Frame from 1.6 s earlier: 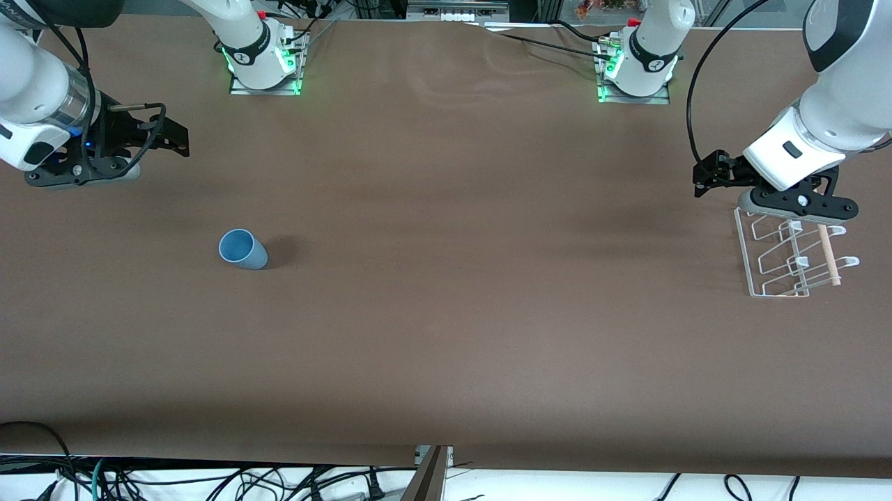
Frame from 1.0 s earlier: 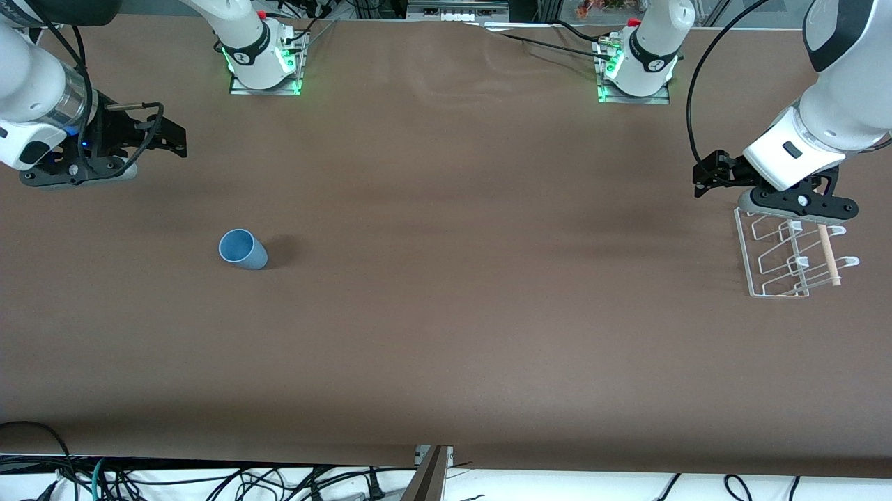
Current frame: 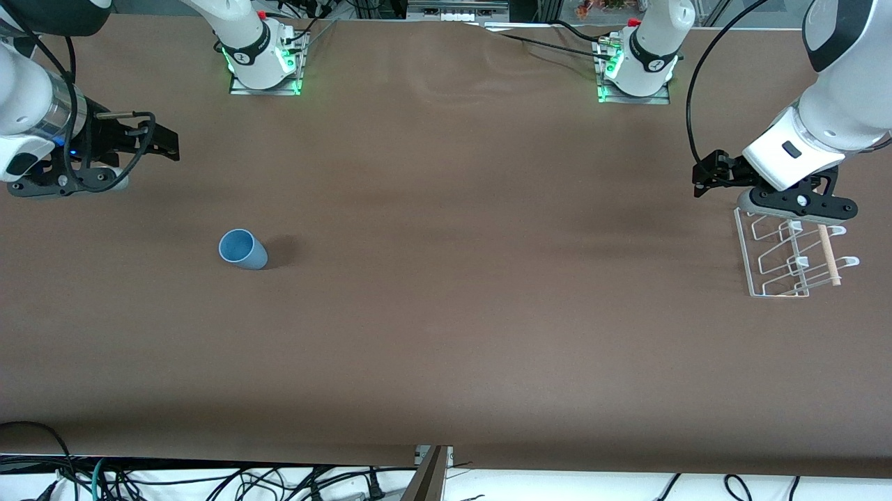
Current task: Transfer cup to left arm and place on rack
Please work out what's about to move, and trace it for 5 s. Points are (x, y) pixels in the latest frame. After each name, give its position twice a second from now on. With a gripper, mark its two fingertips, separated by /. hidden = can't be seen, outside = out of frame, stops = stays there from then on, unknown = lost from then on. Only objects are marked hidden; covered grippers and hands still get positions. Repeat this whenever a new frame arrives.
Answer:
blue plastic cup: (244, 249) (244, 249) (244, 249) (244, 249) (244, 249) (244, 249) (248, 245) (279, 250) (366, 232) (472, 199) (546, 172)
robot's left gripper: (697, 192)/(751, 201) (697, 192)/(751, 201) (697, 192)/(751, 201) (697, 192)/(751, 201) (697, 192)/(751, 201) (697, 192)/(751, 201) (697, 192)/(752, 201) (697, 192)/(752, 201) (697, 190)/(751, 200) (649, 183)/(697, 199) (615, 159)/(641, 204)
robot's right gripper: (120, 161)/(175, 156) (144, 198)/(194, 190) (177, 260)/(220, 253) (187, 265)/(227, 256) (190, 252)/(229, 243) (199, 251)/(234, 243) (225, 245)/(231, 244) (252, 248)/(255, 248) (344, 224)/(346, 225) (465, 183)/(467, 185) (542, 153)/(544, 154)

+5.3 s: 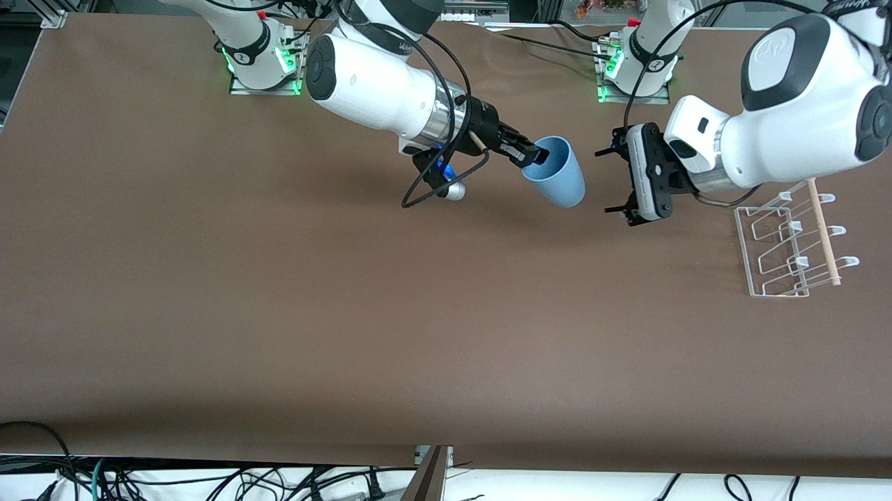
blue plastic cup: (555, 171) (555, 173) (555, 175) (555, 175) (575, 179) (620, 193) hidden hidden (773, 203) (824, 210) (825, 212)
robot's left gripper: (600, 156)/(609, 207) (568, 158)/(568, 210) (549, 165)/(546, 209) (549, 167)/(546, 209) (567, 168)/(566, 210) (628, 180)/(635, 220) (692, 181)/(706, 215) (742, 183)/(763, 213) (770, 192)/(783, 222) (822, 200)/(834, 231) (830, 206)/(840, 236)
robot's right gripper: (543, 155)/(545, 157) (544, 159)/(546, 161) (544, 162)/(546, 164) (544, 162)/(547, 165) (528, 149)/(551, 169) (413, 151)/(442, 181) (252, 147)/(285, 170) (162, 157)/(203, 176) (131, 159)/(173, 171) (101, 161)/(152, 165) (85, 162)/(141, 165)

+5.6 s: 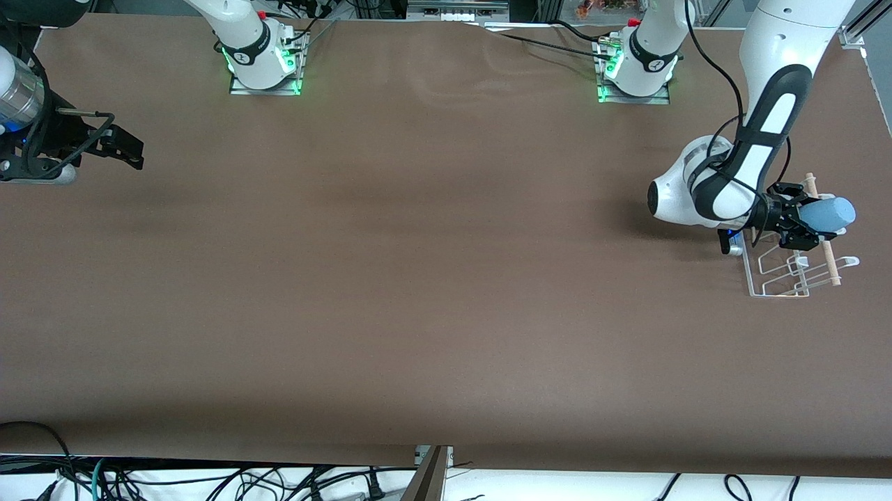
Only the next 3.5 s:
blue plastic cup: (827, 214) (826, 216) (825, 217) (781, 238) (778, 239) (781, 237) (782, 237) hidden
robot's left gripper: (826, 206)/(835, 235) (829, 208)/(837, 237) (826, 209)/(834, 238) (822, 206)/(832, 241) (820, 200)/(840, 234) (761, 186)/(805, 209) (708, 191)/(759, 210) (710, 203)/(766, 223)

